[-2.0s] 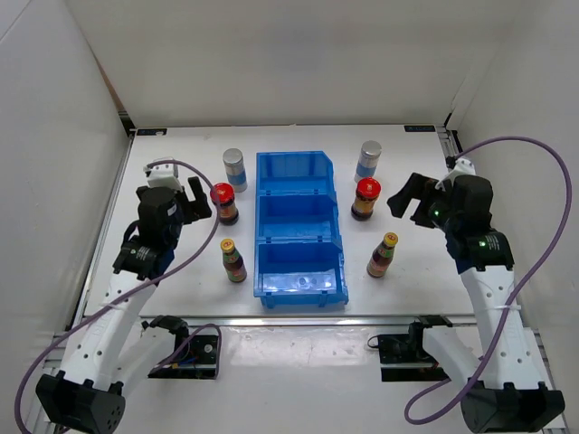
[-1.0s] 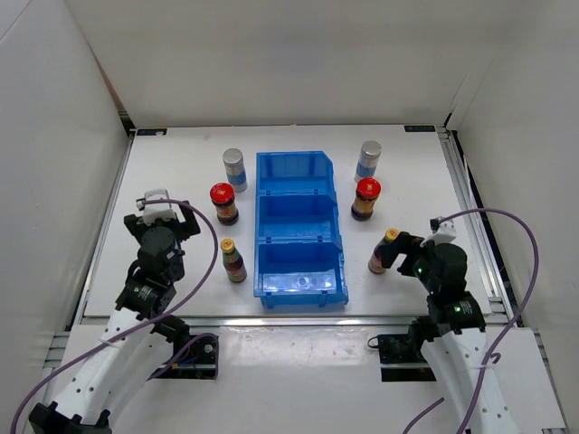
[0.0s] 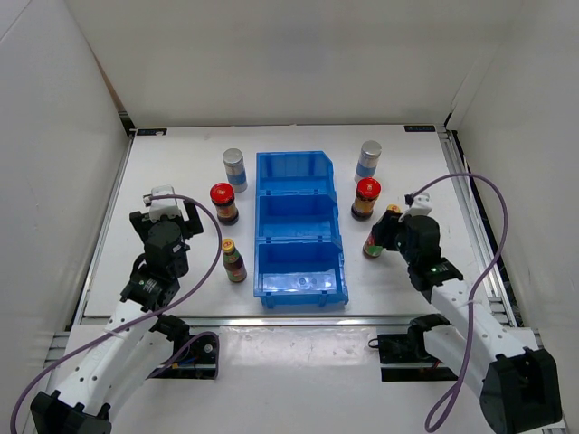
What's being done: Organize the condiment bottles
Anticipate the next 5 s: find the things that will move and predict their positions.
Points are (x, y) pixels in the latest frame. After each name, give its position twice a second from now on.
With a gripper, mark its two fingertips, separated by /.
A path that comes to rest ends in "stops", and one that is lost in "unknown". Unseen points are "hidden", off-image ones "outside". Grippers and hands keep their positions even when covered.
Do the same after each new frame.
yellow-capped sauce bottle: (380, 232) (376, 231) (355, 240) (334, 251) (327, 258) stops
robot's left gripper: (153, 215)/(187, 207) (153, 216)/(187, 208) (154, 216)/(188, 208) (154, 216)/(188, 208) (154, 216)/(188, 208) (156, 216)/(190, 209) (173, 208)/(207, 207) (208, 224)/(236, 227) (221, 231)/(247, 235) (222, 238)/(244, 239) (228, 236)/(241, 238)
robot's right gripper: (375, 226)/(391, 227) (369, 225)/(386, 222) (337, 243)/(353, 235) (317, 251)/(333, 242) (319, 255)/(335, 248) (311, 252)/(341, 241) (312, 222)/(346, 212) (318, 219)/(352, 207) (318, 220)/(352, 208) (318, 219)/(352, 208) (321, 223)/(356, 212)

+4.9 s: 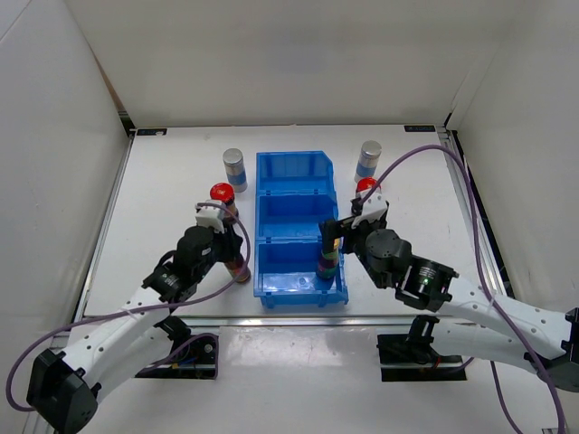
yellow-capped sauce bottle: (234, 262) (235, 231) (264, 243) (271, 261) stops
robot's left gripper: (228, 236)/(241, 238) (227, 200)/(242, 204) (267, 212)/(278, 220) (280, 241)/(290, 250) (275, 229)/(299, 249) (261, 198)/(291, 218) (190, 199)/(226, 207) (175, 211)/(211, 216) stops
robot's right gripper: (320, 222)/(355, 211) (332, 222)/(368, 215) (358, 212)/(396, 215) (367, 211)/(405, 215) (369, 211)/(408, 215) (374, 196)/(408, 199) (359, 176)/(390, 179) (353, 175)/(383, 179) (359, 176)/(389, 182) (369, 180)/(399, 188) (356, 182)/(386, 188)

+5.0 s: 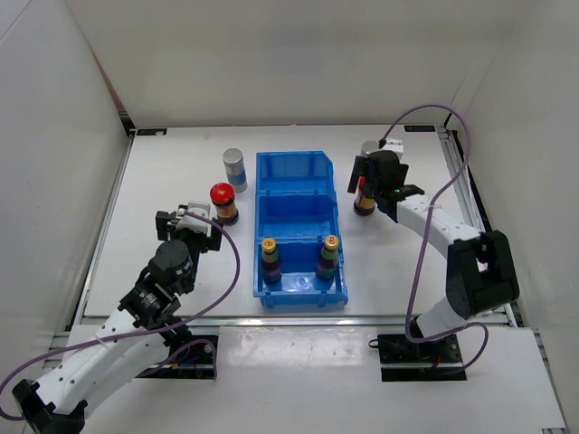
red-lidded jar: (367, 194) (367, 193) (367, 193) (335, 197) (318, 206) (318, 212) stops
red-lidded jar: (224, 203) (224, 203) (224, 203) (224, 203) (224, 203) (224, 203) (224, 203) (224, 203) (224, 203) (225, 194) (258, 184)
robot's left gripper: (177, 211)/(212, 217) (177, 211)/(213, 217) (178, 211)/(213, 217) (179, 211)/(214, 218) (179, 211)/(214, 218) (180, 212)/(215, 218) (193, 188)/(226, 188) (204, 186)/(233, 185) (210, 194)/(237, 192) (211, 196)/(234, 196) (248, 158)/(273, 166)
robot's right gripper: (356, 183)/(386, 188) (360, 188)/(382, 192) (358, 189)/(381, 190) (318, 184)/(341, 177) (310, 207)/(330, 200) (305, 209)/(331, 201) (317, 166)/(349, 160) (326, 194)/(356, 189) (329, 195)/(360, 190) (335, 197)/(367, 193) (343, 199)/(376, 195)

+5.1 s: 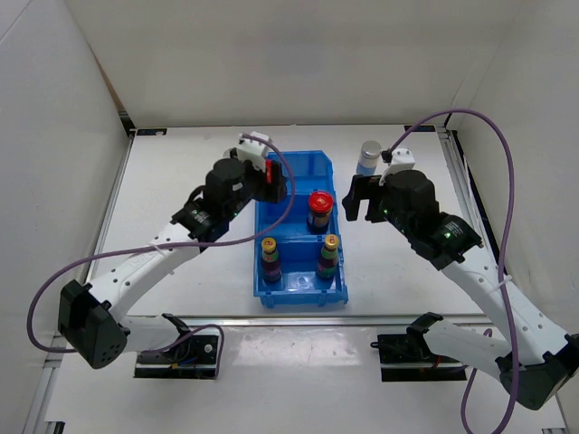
red-lidded jar: (270, 182) (274, 215) stops
silver-lidded shaker with blue label: (367, 163) (367, 163) (367, 163) (367, 163) (367, 163) (350, 159) (325, 154) (312, 162) (312, 169) stops
robot's left gripper: (259, 168)/(284, 177) (264, 208)/(286, 217) (264, 193)/(293, 202) (209, 167)/(245, 173) (174, 208)/(207, 210) (173, 206)/(207, 207) (173, 205)/(206, 206) (171, 204)/(206, 204) (170, 204)/(204, 203) (162, 164)/(197, 156) (202, 153)/(231, 149)
robot's right gripper: (344, 200)/(377, 197) (346, 201)/(380, 198) (351, 196)/(386, 191) (373, 154)/(405, 155) (353, 146)/(381, 144) (359, 160)/(377, 159) (326, 145)/(345, 139) (303, 169)/(319, 161) (299, 170)/(324, 160) (352, 150)/(385, 145) (359, 201)/(388, 200)

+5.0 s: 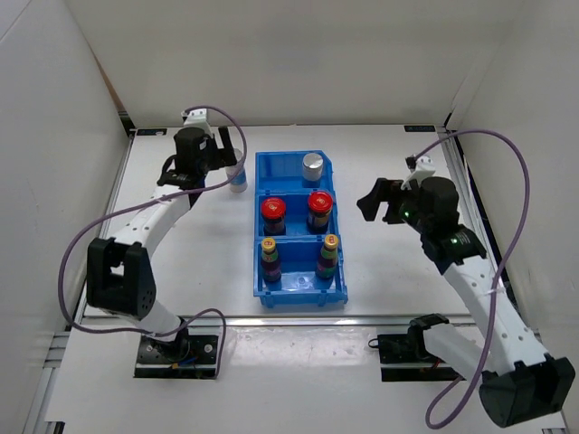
silver-lidded shaker with blue label: (235, 170) (235, 170) (235, 170) (248, 167) (271, 160) (275, 169) stops
robot's left gripper: (202, 153)/(231, 149) (222, 156)/(249, 156) (225, 159)/(244, 159) (221, 144)/(241, 144) (268, 126)/(289, 131) (267, 162)/(286, 168) (260, 138)/(288, 145) (158, 143)/(197, 143) (160, 209)/(194, 206) (163, 215)/(198, 214) (164, 214)/(197, 211)
robot's right gripper: (359, 201)/(388, 200) (361, 222)/(389, 220) (362, 227)/(390, 224) (360, 229)/(388, 226) (358, 229)/(386, 226) (359, 229)/(386, 226) (365, 221)/(394, 219) (356, 194)/(384, 191) (360, 192)/(390, 192) (373, 217)/(407, 210) (368, 229)/(401, 220)

